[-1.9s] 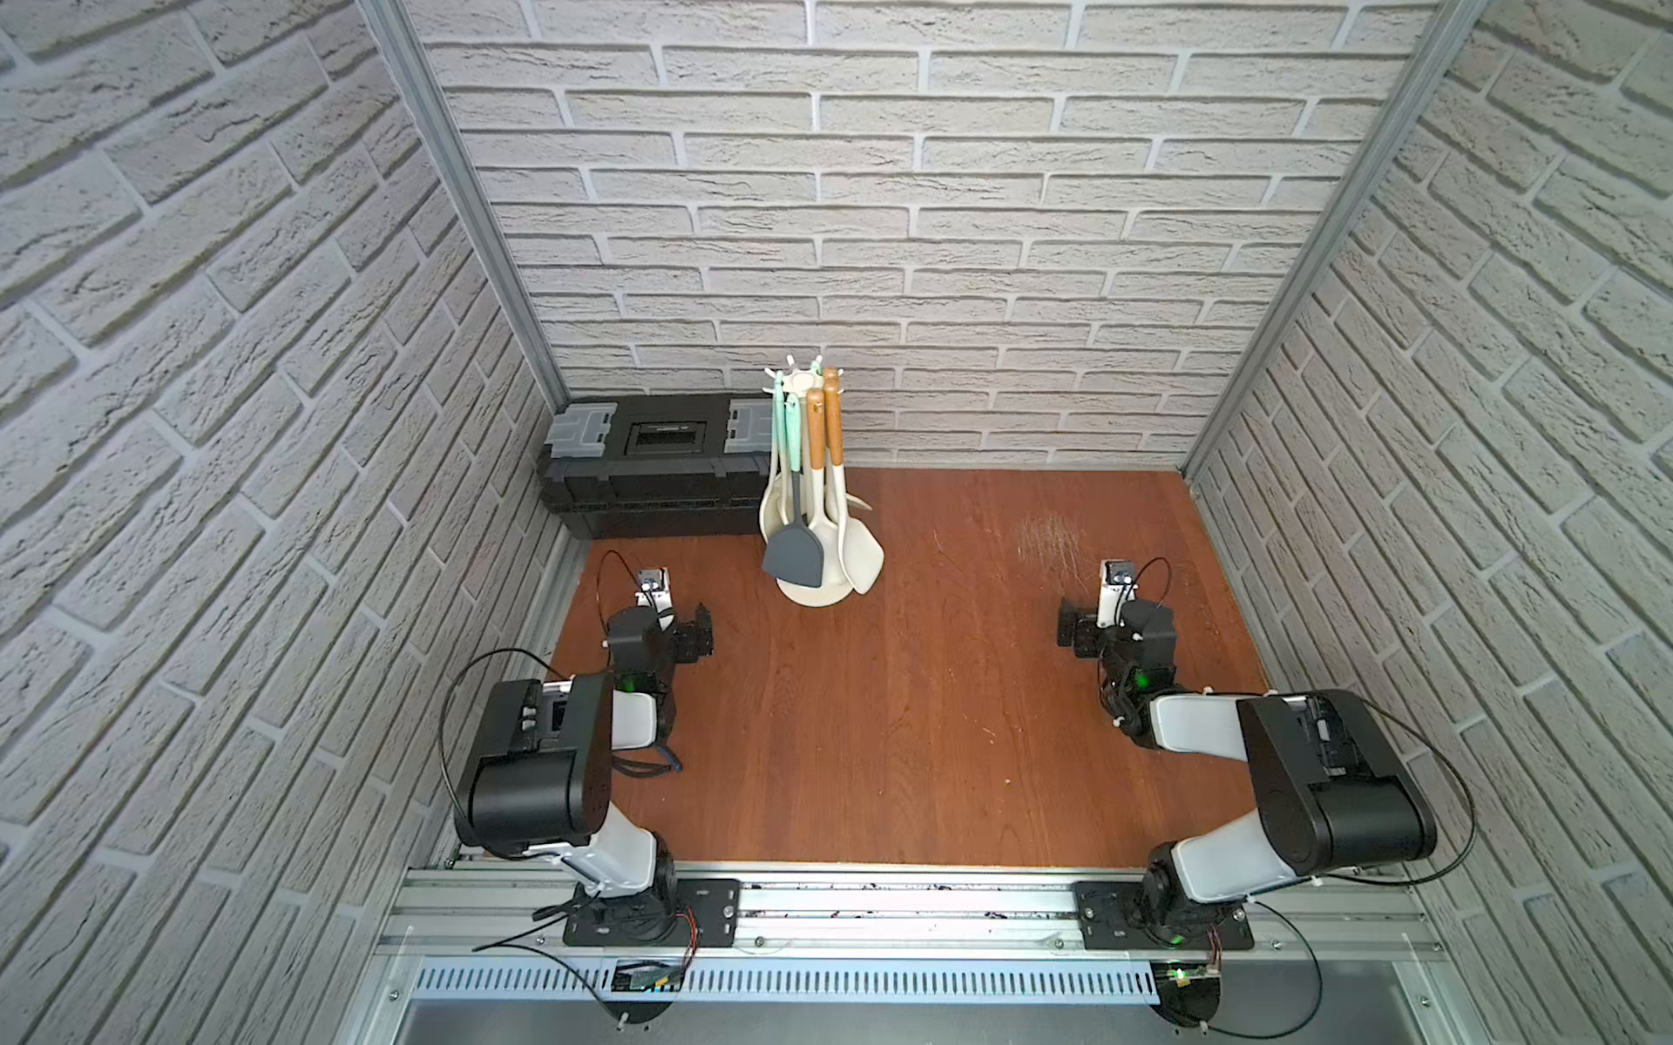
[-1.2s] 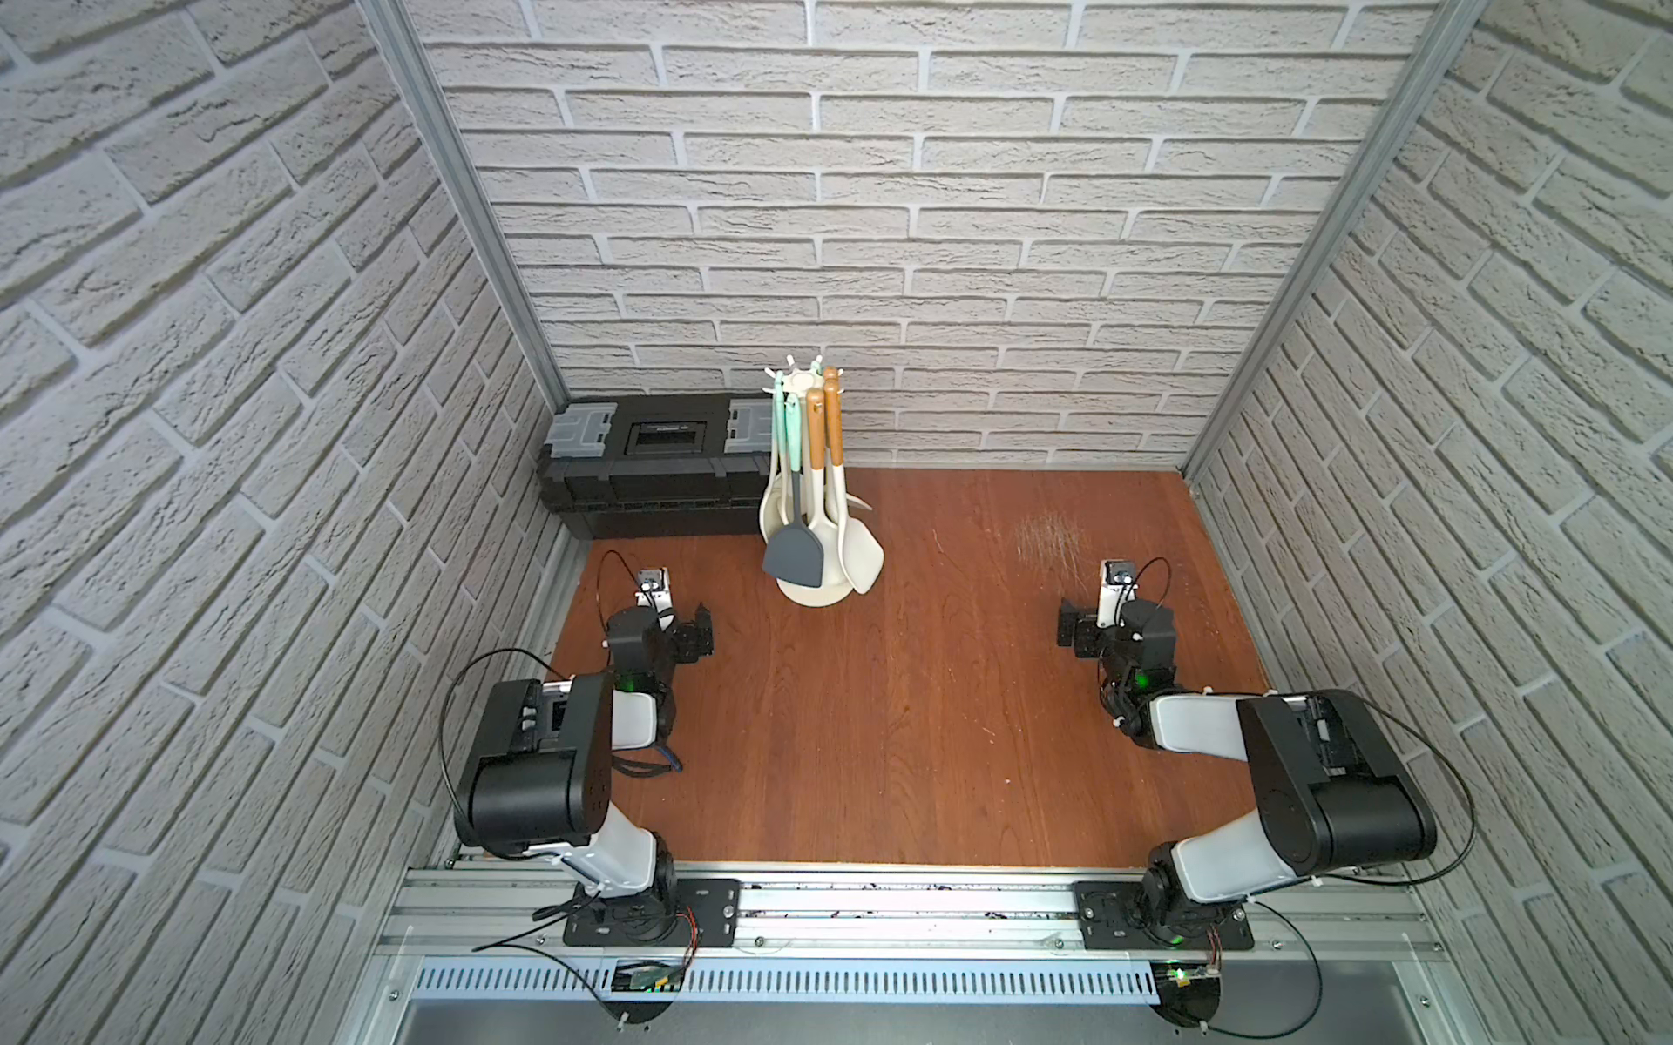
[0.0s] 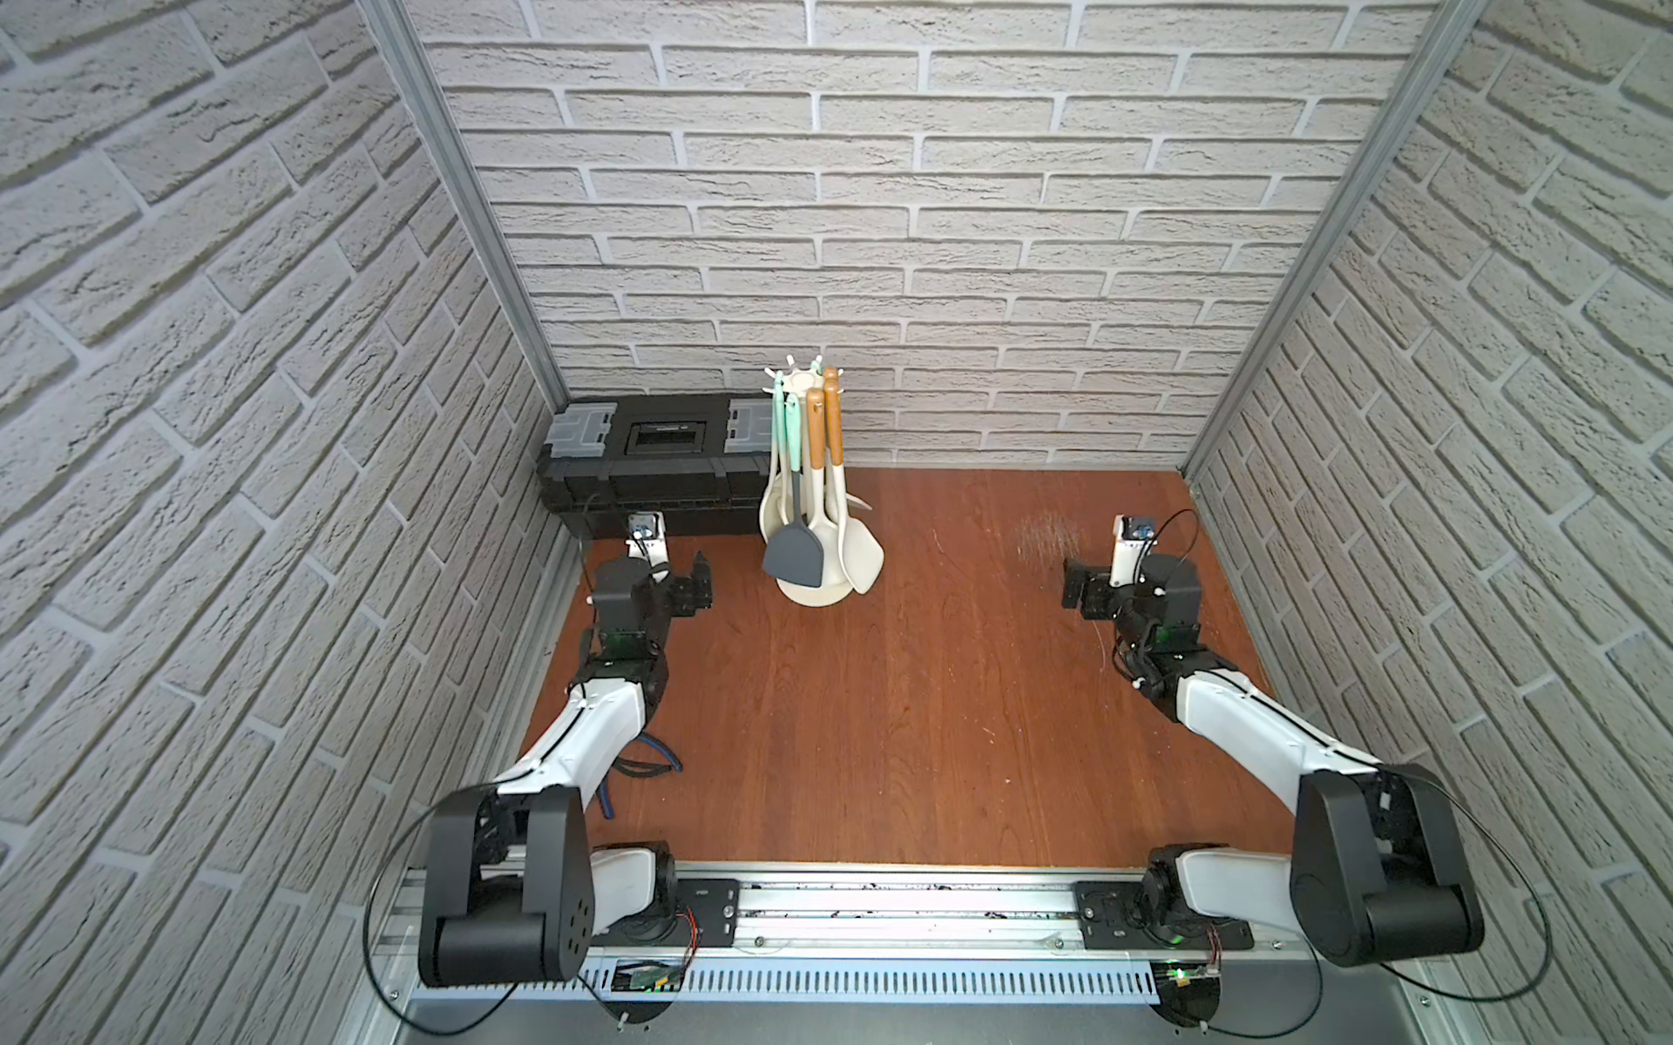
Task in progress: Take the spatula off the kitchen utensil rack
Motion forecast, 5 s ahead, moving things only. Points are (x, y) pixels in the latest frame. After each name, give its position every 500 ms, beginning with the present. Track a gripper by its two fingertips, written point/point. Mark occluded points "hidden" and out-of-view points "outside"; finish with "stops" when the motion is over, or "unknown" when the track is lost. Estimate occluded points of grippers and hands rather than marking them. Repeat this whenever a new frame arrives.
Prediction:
cream spatula with wooden handle: (844, 491) (844, 491) (844, 491) (844, 491) (842, 485) (848, 483) (850, 483) (850, 481) (851, 471) (860, 472) (888, 479)
robot's left gripper: (629, 558)/(696, 556) (625, 594)/(688, 572) (722, 520)/(773, 521) (744, 447)/(793, 453) (753, 453)/(801, 459) (752, 450)/(801, 458) (751, 410)/(802, 418) (762, 398)/(810, 402) (764, 395)/(811, 400) (763, 396)/(810, 399) (758, 410)/(805, 412)
robot's right gripper: (1066, 562)/(1129, 563) (992, 545)/(1046, 543) (894, 528)/(942, 514) (816, 464)/(856, 447) (815, 478)/(837, 465) (816, 505)/(844, 487) (839, 479)/(864, 465) (830, 481)/(854, 467) (837, 478)/(843, 474) (848, 470)/(854, 467) (879, 471)/(886, 468)

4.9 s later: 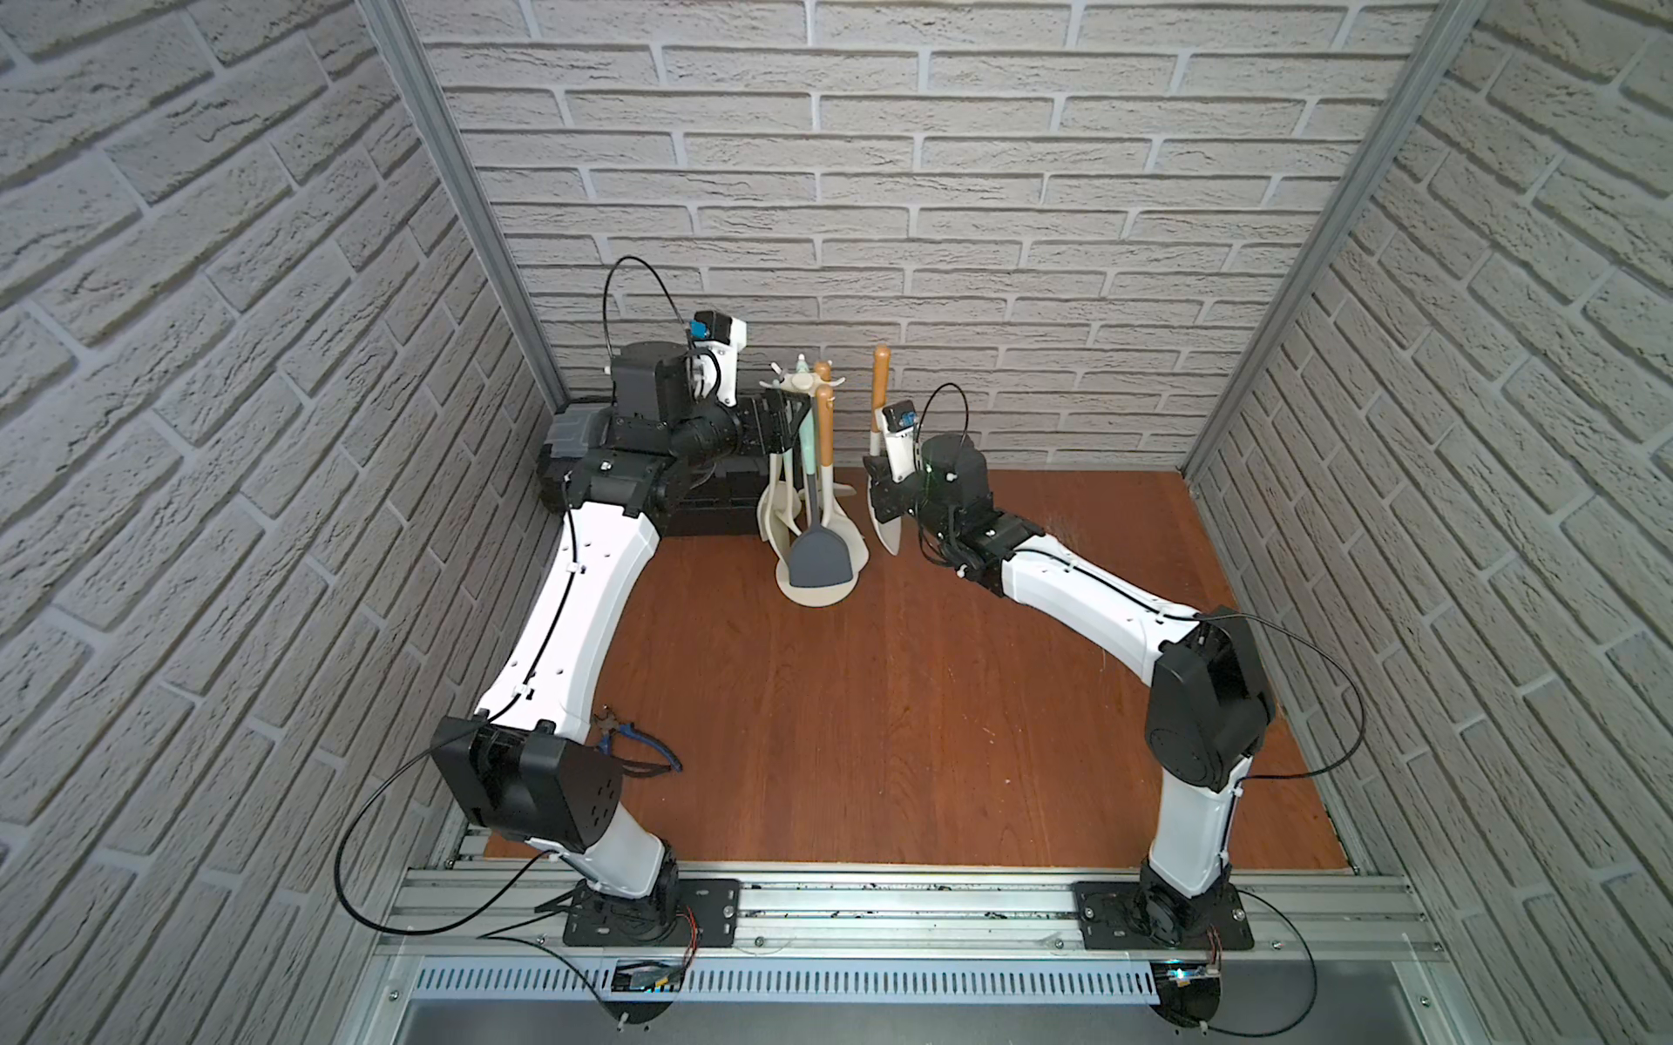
cream spatula with wooden handle: (881, 457) (917, 564) (936, 623) (940, 622) (931, 624) (918, 615) (905, 608) (911, 620) (930, 636) (889, 645) (875, 649)
robot's left gripper: (761, 401)/(809, 402) (803, 529)/(851, 546) (902, 568)/(935, 580) (910, 568)/(943, 578) (931, 578)/(956, 587) (929, 569)/(937, 572) (925, 552)/(930, 555) (875, 547)/(901, 555) (763, 572)/(805, 576) (740, 609)/(782, 608) (728, 616)/(771, 614)
robot's right gripper: (867, 459)/(874, 456) (925, 566)/(932, 564) (920, 629)/(926, 625) (926, 623)/(933, 622) (913, 627)/(919, 625) (905, 624)/(925, 609) (875, 628)/(880, 621) (894, 615)/(898, 613) (912, 641)/(920, 642) (874, 645)/(881, 646) (869, 649)/(878, 651)

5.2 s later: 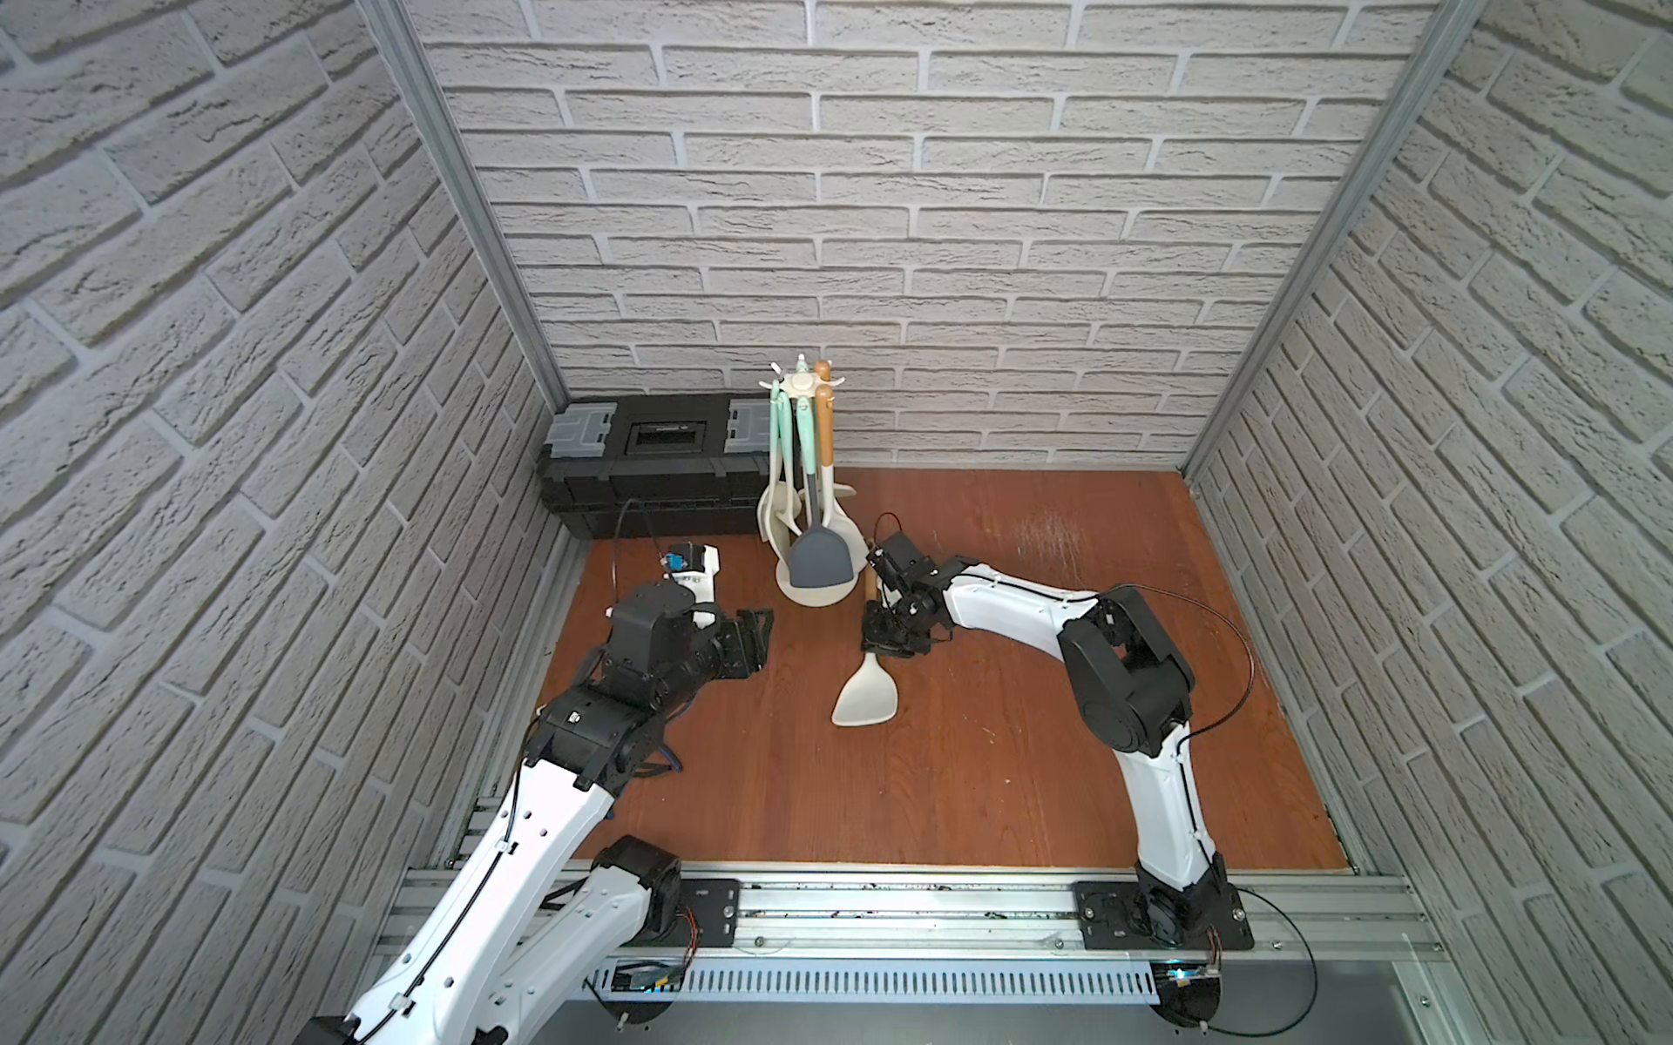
robot's left gripper: (726, 617)/(769, 614) (724, 623)/(767, 620) (720, 597)/(766, 595) (721, 488)/(768, 487) (740, 414)/(782, 411) (749, 385)/(788, 379) (750, 386)/(787, 379) (761, 390)/(795, 382) (766, 396)/(799, 389) stops
robot's right gripper: (864, 648)/(879, 651) (862, 646)/(880, 650) (870, 604)/(892, 609) (867, 552)/(891, 548) (825, 496)/(850, 490) (814, 471)/(836, 464) (829, 492)/(848, 487) (821, 475)/(848, 468) (816, 467)/(830, 463) (821, 470)/(829, 467) (833, 465)/(842, 462)

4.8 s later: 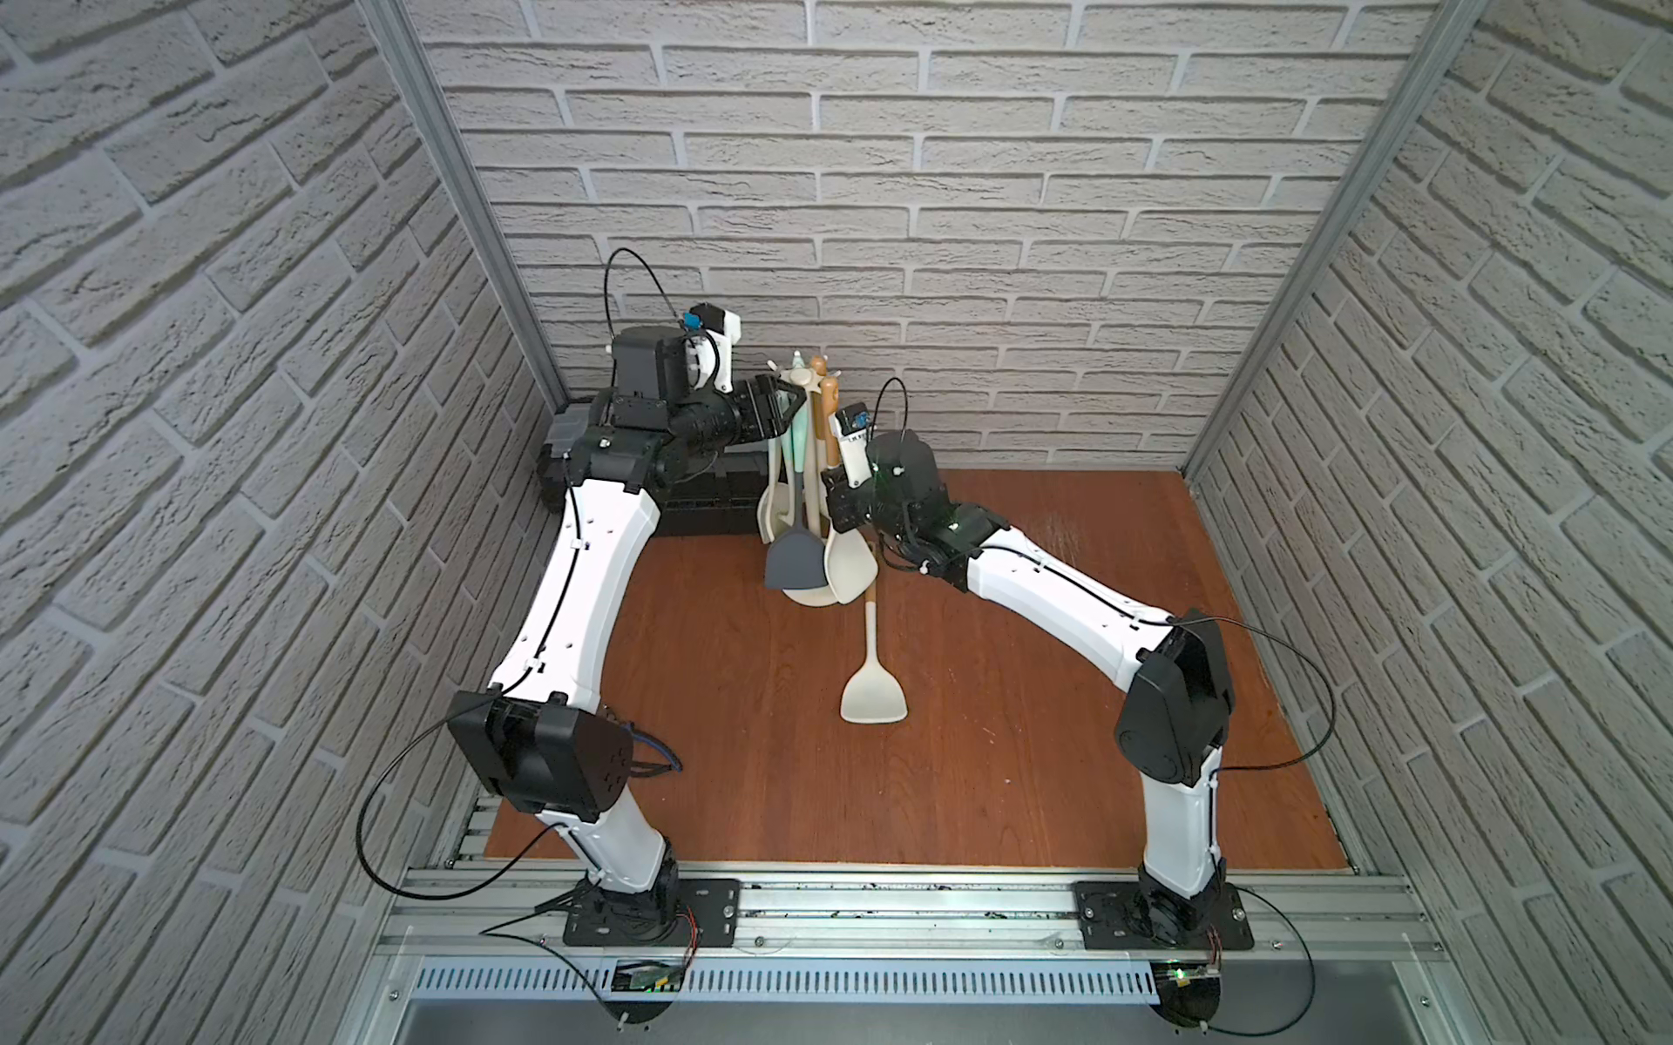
cream spatula with wooden handle: (839, 502) (857, 504) (894, 570) (899, 638) (938, 616) (949, 639) (940, 644) (932, 646) (924, 645) stops
robot's left gripper: (768, 401)/(801, 394) (762, 406)/(798, 399) (755, 416)/(796, 412) (835, 554)/(873, 565) (822, 565)/(862, 570) (781, 582)/(825, 587) (752, 593)/(796, 595) (744, 597)/(789, 599) (746, 602)/(790, 604) (746, 604)/(790, 606) (702, 512)/(752, 511)
robot's right gripper: (829, 472)/(837, 469) (845, 473)/(853, 470) (881, 537)/(889, 534) (886, 602)/(894, 600) (934, 577)/(943, 577) (944, 597)/(952, 597) (934, 608)/(942, 608) (929, 611)/(937, 612) (911, 606)/(928, 608) (908, 604)/(931, 605) (893, 526)/(918, 525)

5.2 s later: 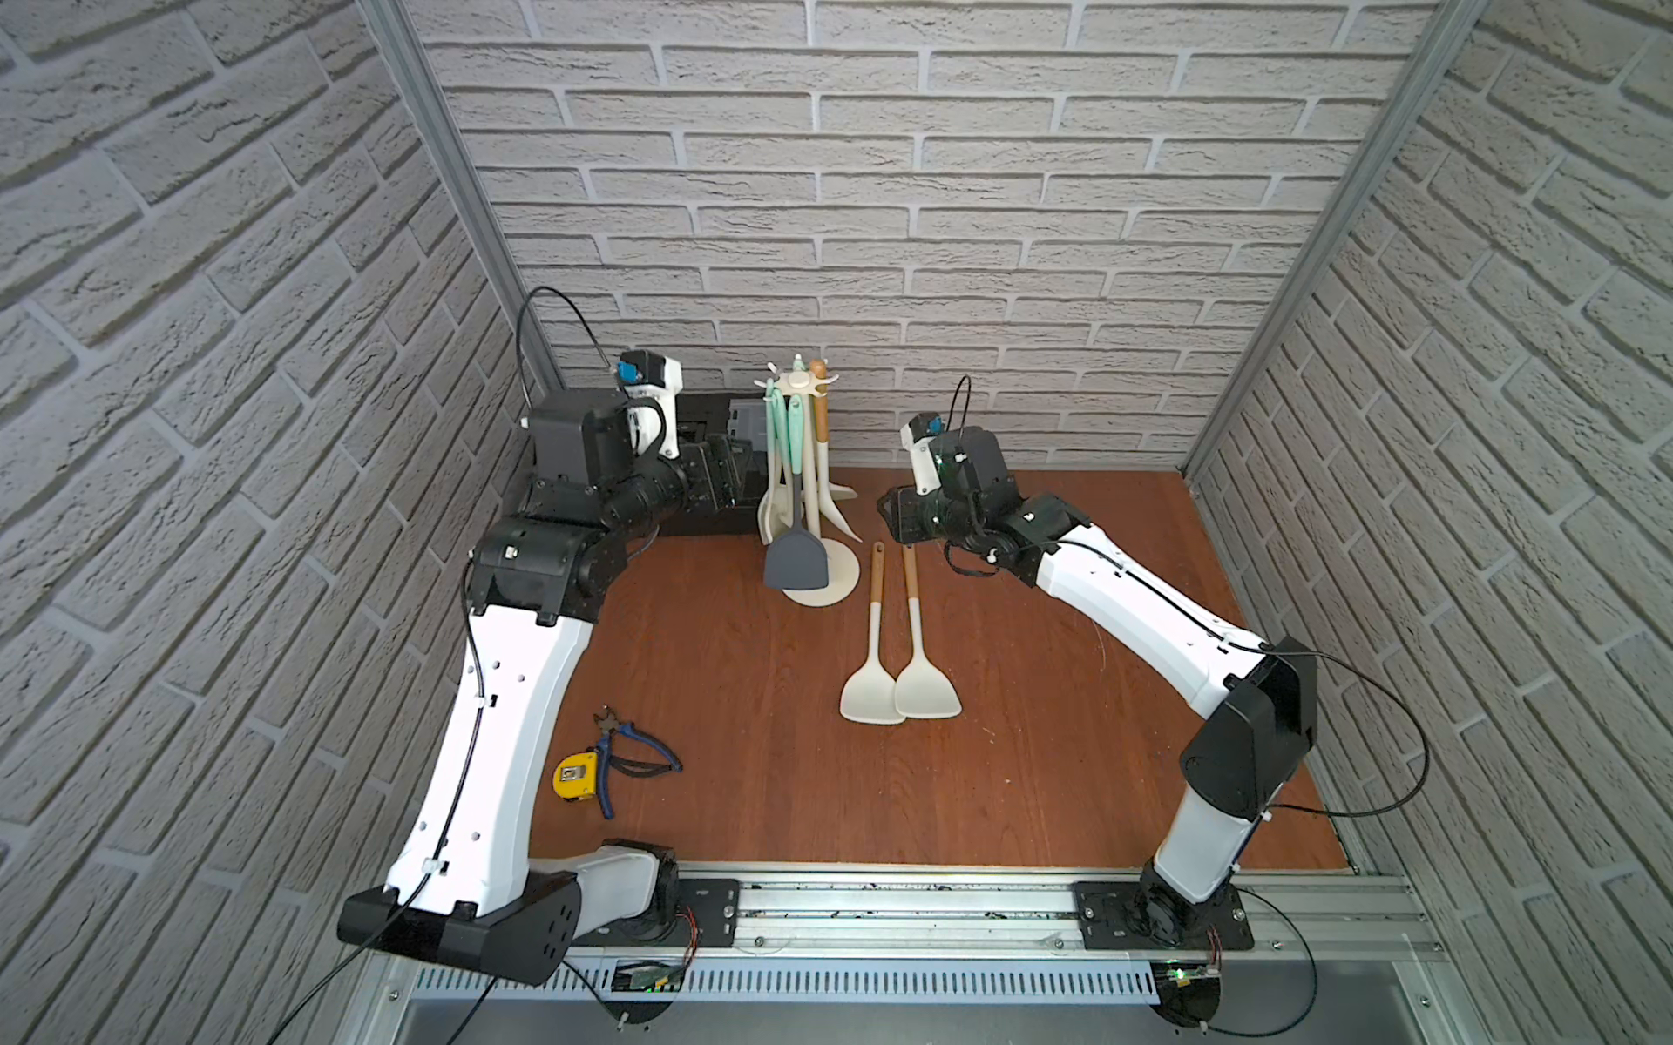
cream spatula with wooden handle: (826, 455) (826, 455) (826, 455) (823, 455) (829, 457) (836, 460) (860, 439) (868, 460) (886, 460) (907, 475) (910, 551)
robot's left gripper: (696, 449)/(749, 447) (732, 398)/(776, 390) (749, 385)/(788, 375) (753, 384)/(791, 375) (752, 388)/(791, 379) (752, 387)/(790, 379) (752, 388)/(790, 379) (748, 387)/(787, 379) (737, 385)/(777, 377) (783, 413)/(832, 416) (853, 469)/(905, 472)
robot's right gripper: (880, 505)/(904, 501) (835, 530)/(855, 521) (829, 530)/(849, 519) (830, 526)/(844, 517) (838, 521)/(840, 520) (847, 525)/(849, 524) (868, 517)/(869, 516) (881, 539)/(882, 539) (893, 543)/(894, 542) (918, 560)/(920, 559) (944, 602)/(944, 601)

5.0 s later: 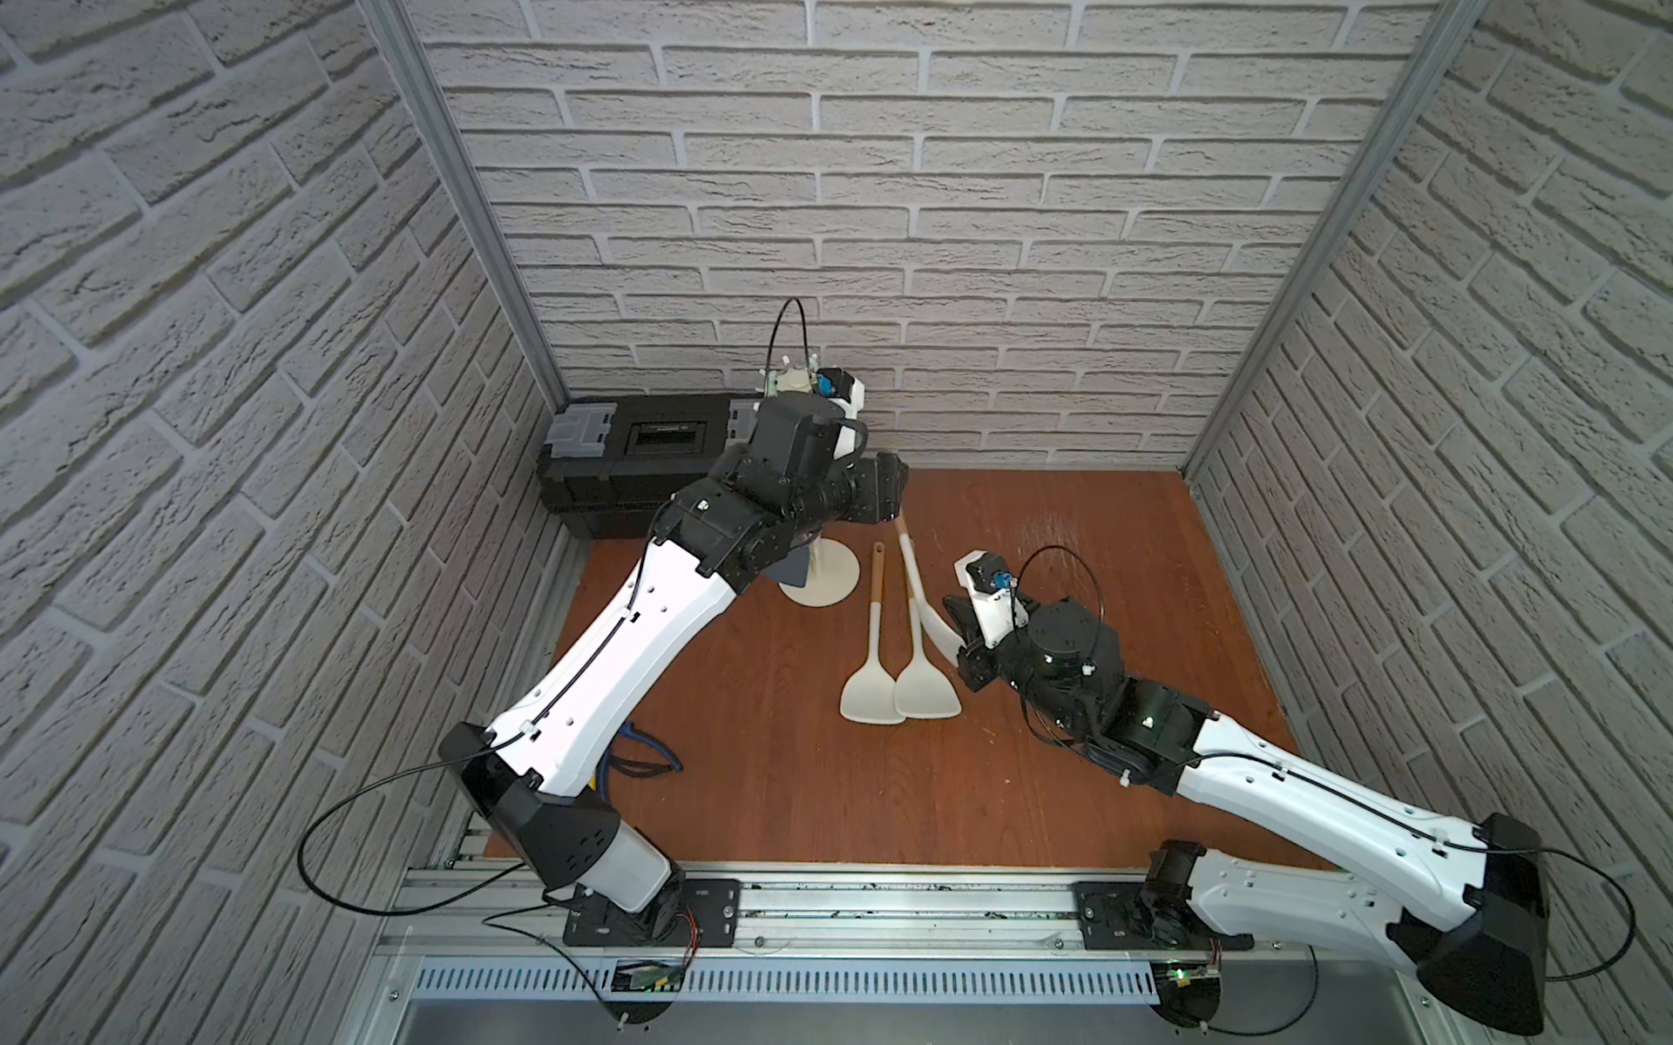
cream spatula with wooden handle: (910, 551) (910, 589) (910, 627) (910, 641) (910, 643) (910, 643) (910, 643) (910, 643) (919, 635) (954, 615) (986, 651)
robot's left gripper: (853, 469)/(905, 472) (884, 513)/(931, 512) (880, 575)/(913, 574) (897, 597)/(912, 596) (891, 602)/(912, 598) (900, 601)/(915, 598) (903, 600)/(915, 597) (902, 600)/(911, 598) (905, 585)/(914, 583) (954, 532)/(964, 530) (979, 589)/(989, 589)
robot's right gripper: (944, 602)/(944, 601) (965, 608)/(966, 608) (963, 606)/(964, 606) (988, 638)/(989, 638) (978, 651)/(979, 651) (974, 650)/(975, 650) (976, 649)/(977, 649) (975, 645)/(976, 645) (974, 643)/(975, 643) (1008, 620)/(1009, 620) (1037, 654)/(1038, 654)

